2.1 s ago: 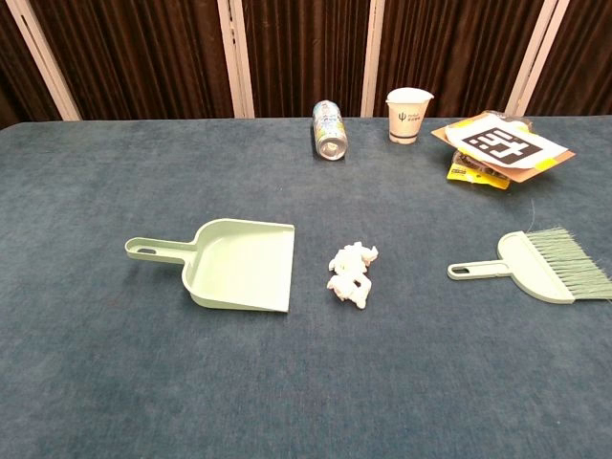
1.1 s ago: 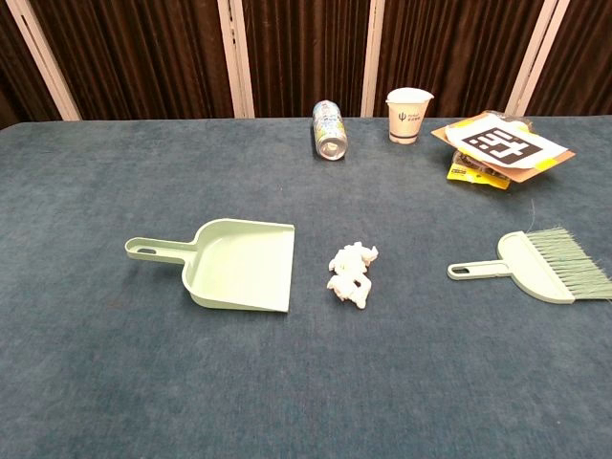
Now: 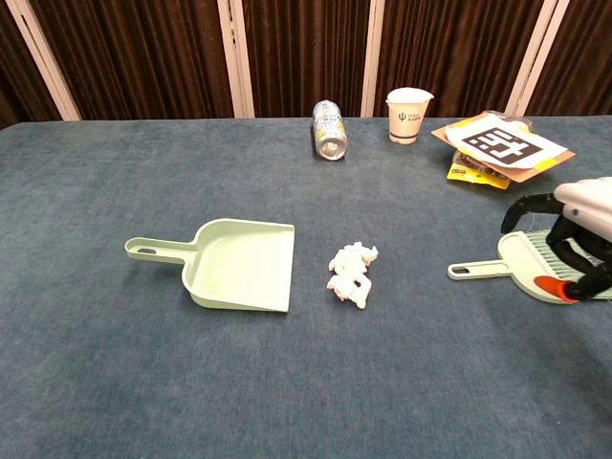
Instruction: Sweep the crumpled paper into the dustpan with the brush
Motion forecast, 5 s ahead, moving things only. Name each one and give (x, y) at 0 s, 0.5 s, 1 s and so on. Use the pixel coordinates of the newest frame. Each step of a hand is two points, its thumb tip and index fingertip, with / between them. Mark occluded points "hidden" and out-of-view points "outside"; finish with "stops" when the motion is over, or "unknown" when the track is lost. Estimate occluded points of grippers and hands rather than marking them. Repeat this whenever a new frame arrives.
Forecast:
light green dustpan: (229, 264) (229, 264) (229, 264) (229, 264) (229, 264) (229, 264) (229, 264) (229, 264) (229, 264) (231, 266) (242, 273)
light green hand brush: (542, 268) (542, 268) (542, 268) (543, 270) (540, 271) (507, 249) (509, 246) (514, 241) (516, 242) (515, 244) (511, 246)
left robot hand: outside outside outside outside outside outside (26, 210)/(63, 161) (128, 261)/(154, 229) (151, 262)/(171, 236) (156, 264)/(173, 241) (171, 268)/(185, 249)
right robot hand: (536, 280)/(504, 231) (501, 280)/(478, 240) (479, 283)/(463, 252) (477, 283)/(467, 261) (474, 280)/(470, 262) (455, 233)/(452, 215) (461, 223)/(459, 204) (473, 211)/(471, 194) (479, 208)/(477, 186) (483, 209)/(480, 185) (476, 216)/(472, 193)

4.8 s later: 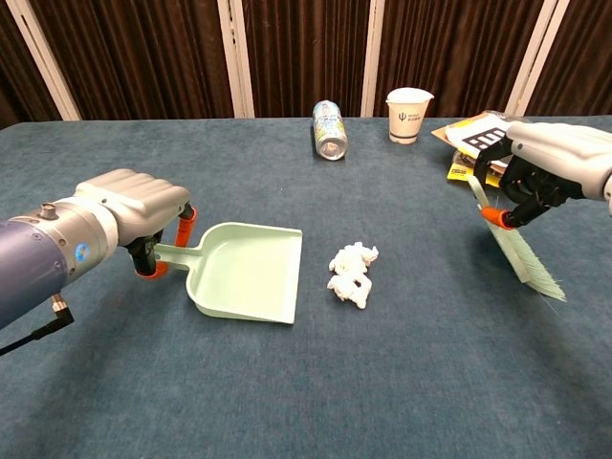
light green dustpan: (235, 271) (255, 277) (265, 279) (281, 282) (292, 285) (291, 284) (295, 284) (302, 286) (305, 287) (300, 284) (300, 284)
light green hand brush: (514, 245) (503, 249) (443, 252) (379, 252) (328, 224) (363, 223) (380, 251) (319, 253) (275, 224) (315, 180) (417, 170)
crumpled white paper: (352, 273) (352, 273) (354, 273) (352, 280) (320, 292) (297, 296) (301, 296) (294, 298) (299, 297) (295, 292) (293, 291)
left robot hand: (164, 268)/(179, 249) (183, 269)/(197, 249) (192, 270)/(206, 249) (209, 273)/(221, 252) (220, 278)/(232, 257) (220, 277)/(232, 256) (223, 278)/(234, 256) (230, 283)/(241, 261) (232, 285)/(245, 253) (215, 284)/(240, 215) (164, 225)/(191, 149)
right robot hand: (482, 211)/(479, 186) (464, 225)/(459, 205) (406, 222)/(403, 201) (341, 213)/(341, 193) (299, 173)/(307, 144) (343, 173)/(348, 137) (360, 202)/(363, 167) (300, 189)/(310, 164) (256, 145)/(272, 127) (302, 108)/(320, 78) (409, 117)/(418, 75)

